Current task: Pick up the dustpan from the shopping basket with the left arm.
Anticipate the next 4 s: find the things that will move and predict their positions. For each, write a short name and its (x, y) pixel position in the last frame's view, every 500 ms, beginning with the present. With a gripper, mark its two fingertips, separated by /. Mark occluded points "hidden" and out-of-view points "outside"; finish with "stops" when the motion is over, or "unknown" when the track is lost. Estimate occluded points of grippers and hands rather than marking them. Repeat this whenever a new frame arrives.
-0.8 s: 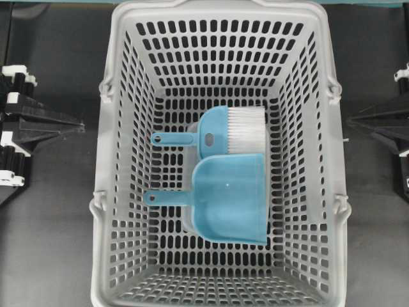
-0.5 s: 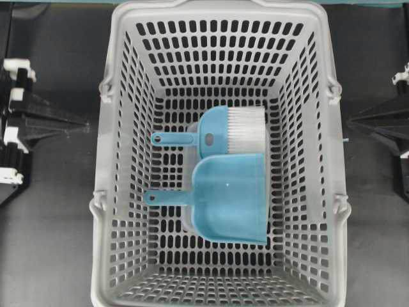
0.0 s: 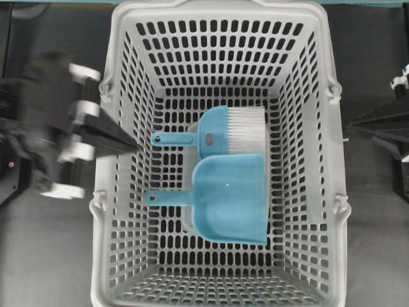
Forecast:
blue plastic dustpan: (221, 198) (221, 198) (221, 198) (230, 189) (241, 178) (245, 169) (241, 168) (240, 169) (239, 171)
robot's left gripper: (140, 146)/(139, 151) (174, 170)/(173, 175) (190, 172)/(181, 219) (180, 181)/(176, 213) (193, 182)/(191, 202) (192, 159)/(190, 182) (190, 160)/(188, 183) stops
robot's right gripper: (359, 137)/(357, 128) (358, 140)/(357, 131) (358, 144)/(357, 135) (357, 145)/(355, 136) (356, 148)/(355, 139) stops

